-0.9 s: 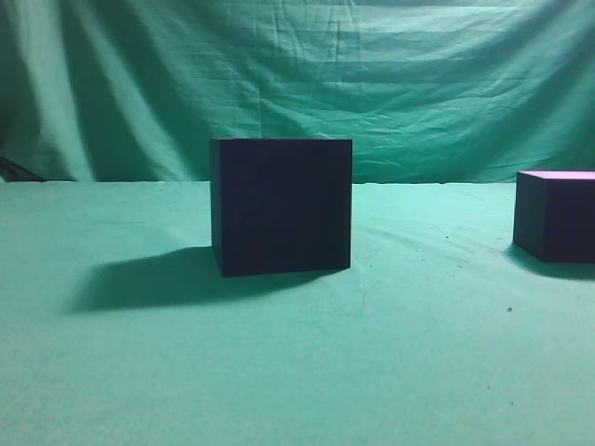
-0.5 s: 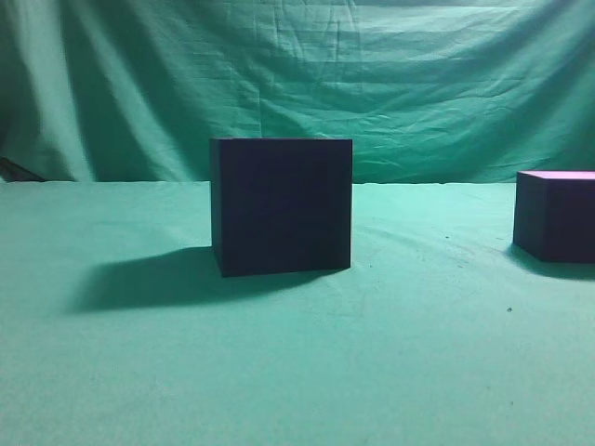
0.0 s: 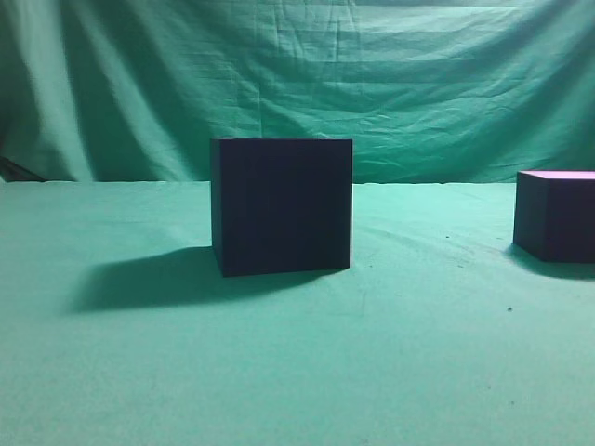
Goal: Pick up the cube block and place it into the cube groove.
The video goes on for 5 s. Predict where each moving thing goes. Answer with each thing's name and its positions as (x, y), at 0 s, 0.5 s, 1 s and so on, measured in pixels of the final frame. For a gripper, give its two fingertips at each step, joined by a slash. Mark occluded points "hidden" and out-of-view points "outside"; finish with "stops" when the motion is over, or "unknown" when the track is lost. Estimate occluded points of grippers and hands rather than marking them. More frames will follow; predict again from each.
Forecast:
small purple cube: (567, 216) (567, 216) (567, 216) (567, 216) (567, 216) (566, 216) (527, 188) (380, 75) (290, 55) (280, 96) (293, 116)
robot gripper: outside outside outside outside (582, 124)/(593, 125) (509, 178)/(593, 178) (527, 210)/(593, 204) outside (238, 38)/(338, 44) (232, 82)/(325, 86) (242, 104)/(335, 103)

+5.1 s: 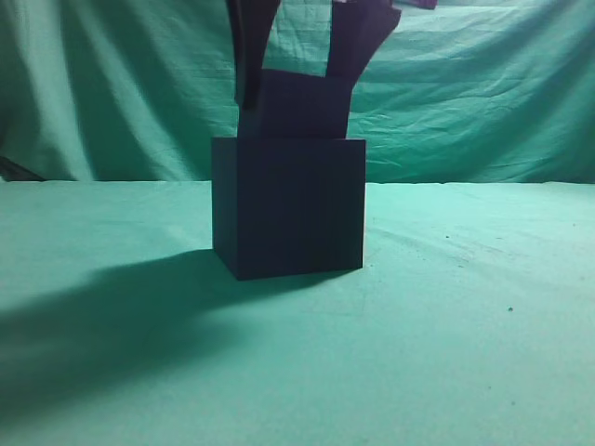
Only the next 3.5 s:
robot gripper: (244, 108)/(337, 106) (229, 119)/(355, 125) outside outside outside outside outside outside

